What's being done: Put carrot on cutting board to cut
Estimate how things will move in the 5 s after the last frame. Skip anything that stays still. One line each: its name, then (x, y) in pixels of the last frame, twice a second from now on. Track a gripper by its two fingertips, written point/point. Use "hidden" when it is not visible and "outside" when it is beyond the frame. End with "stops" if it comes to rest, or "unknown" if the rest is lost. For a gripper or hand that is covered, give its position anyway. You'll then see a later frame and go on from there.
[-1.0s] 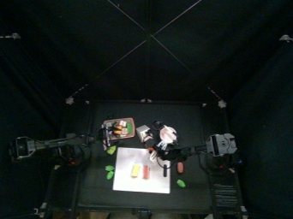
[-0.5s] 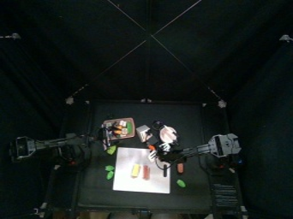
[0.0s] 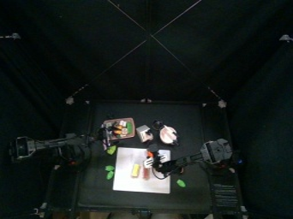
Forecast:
orange toy carrot: (151, 156) (150, 158) (149, 158) (147, 157) (144, 158) stops
robot's right gripper: (147, 157)/(154, 154) (147, 159)/(154, 156) (146, 160)/(154, 156) (145, 160)/(154, 156) (148, 159)/(156, 155) (142, 160)/(150, 156) (142, 158)/(150, 153) (149, 154)/(157, 148) (167, 147)/(175, 141) (173, 145)/(180, 140) (173, 145)/(181, 140)

